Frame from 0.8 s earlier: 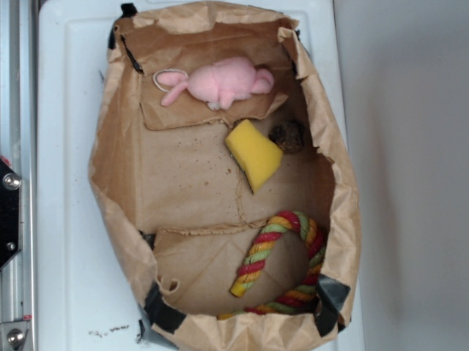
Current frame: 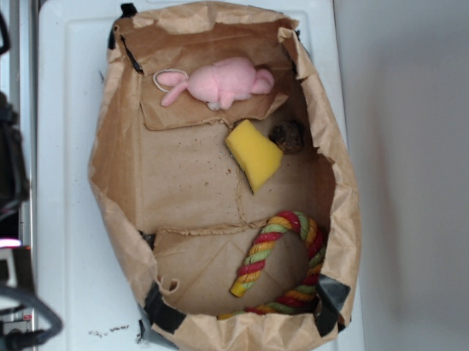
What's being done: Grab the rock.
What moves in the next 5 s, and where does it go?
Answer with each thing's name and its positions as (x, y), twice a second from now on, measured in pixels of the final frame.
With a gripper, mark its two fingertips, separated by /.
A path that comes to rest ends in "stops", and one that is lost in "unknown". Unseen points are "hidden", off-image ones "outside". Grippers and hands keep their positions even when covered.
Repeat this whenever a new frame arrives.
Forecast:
robot's right gripper: (51, 165)/(56, 277) (119, 163)/(128, 270) (177, 147)/(195, 243) (221, 155)/(245, 239) (234, 137)/(261, 217) (237, 135)/(264, 214) (262, 125)/(290, 189) (293, 128)/(325, 188) (311, 130)/(345, 187) (287, 141)/(317, 195) (266, 134)/(296, 192)

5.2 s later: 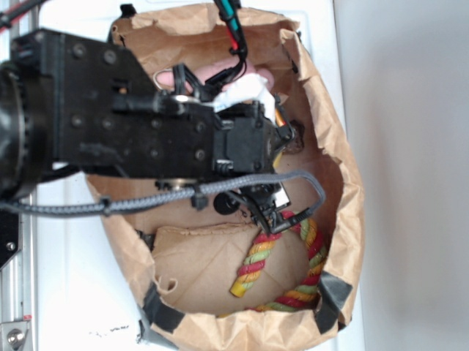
dark brown rock: (287, 136) hidden hidden hidden hidden hidden hidden hidden hidden (226, 111) hidden
robot's right gripper: (264, 132)/(293, 190) (272, 138)/(298, 193) (294, 133)/(322, 187) (306, 122)/(334, 176) (306, 121)/(332, 175) (306, 131)/(327, 176) (306, 133)/(324, 171) (296, 130)/(314, 168) (272, 110)/(292, 155) (251, 98)/(262, 150) (240, 110)/(242, 169)

